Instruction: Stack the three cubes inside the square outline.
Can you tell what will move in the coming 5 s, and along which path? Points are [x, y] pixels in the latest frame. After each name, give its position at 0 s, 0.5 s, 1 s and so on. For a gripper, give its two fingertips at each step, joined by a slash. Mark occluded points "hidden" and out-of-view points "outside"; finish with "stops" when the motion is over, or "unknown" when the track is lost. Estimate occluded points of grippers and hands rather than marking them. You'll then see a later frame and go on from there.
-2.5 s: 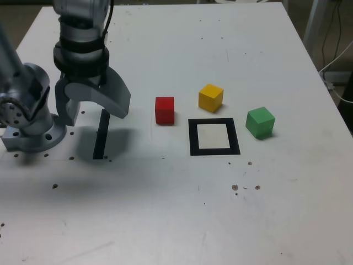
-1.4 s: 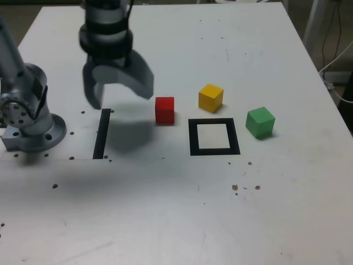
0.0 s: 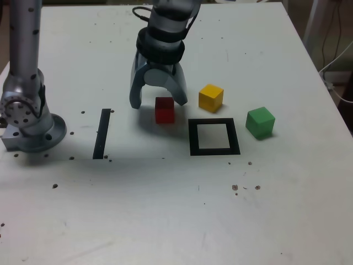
red cube: [164, 111] [161, 111] [156, 110] [160, 107] [182, 112] [195, 118] [205, 124] [211, 126] stops
gripper: [176, 111]/[140, 103] [166, 115]/[144, 109] [159, 111]/[145, 108] [163, 108]/[149, 105] [186, 109]/[171, 106] [206, 123]/[192, 119] [210, 124]/[196, 120] [241, 129]/[199, 118] [232, 108]/[188, 98] [217, 88]/[176, 71] [223, 95]/[187, 71]

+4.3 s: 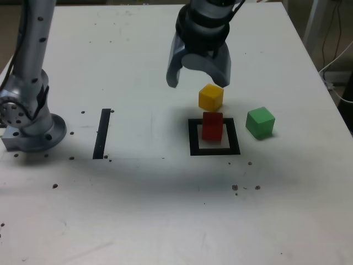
yellow cube: [211, 98] [211, 98] [211, 98] [211, 98] [212, 98] [212, 90] [210, 86] [211, 94] [213, 104] [214, 108] [215, 109]
gripper: [221, 89]/[177, 77] [217, 91]/[180, 68] [228, 102]/[193, 78] [224, 105]/[201, 89] [214, 103]/[204, 96] [215, 100]/[205, 93] [213, 84]/[201, 78] [215, 100]/[201, 95] [216, 109]/[203, 104] [238, 120]/[205, 109] [241, 123]/[197, 107]

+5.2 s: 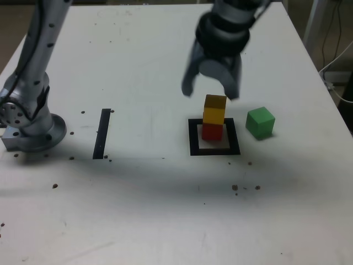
green cube: [260, 123] [260, 123] [260, 123] [261, 123] [262, 124] [263, 125] [263, 125] [261, 97] [245, 77] [219, 74] [216, 78]
gripper: [238, 103]/[193, 89] [259, 80]/[214, 59] [285, 106]/[247, 76] [289, 123]/[254, 92] [290, 148]/[258, 119] [266, 132]/[258, 125] [266, 132]/[258, 125] [273, 109]/[264, 102] [239, 72]/[228, 69] [217, 75]/[206, 73] [215, 85]/[204, 82]

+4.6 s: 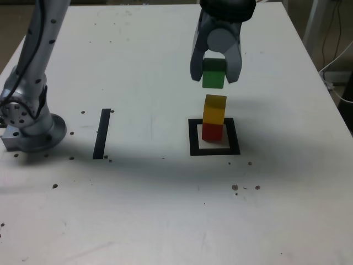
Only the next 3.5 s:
green cube: [214, 73] [216, 80] [217, 87] [217, 91] stops
gripper: [215, 80]/[204, 77] [217, 86]/[205, 83] [217, 94]/[206, 91] [250, 104]/[203, 92] [248, 99]/[201, 87] [210, 65]/[159, 57] [149, 79]/[98, 70] [144, 111]/[95, 104]

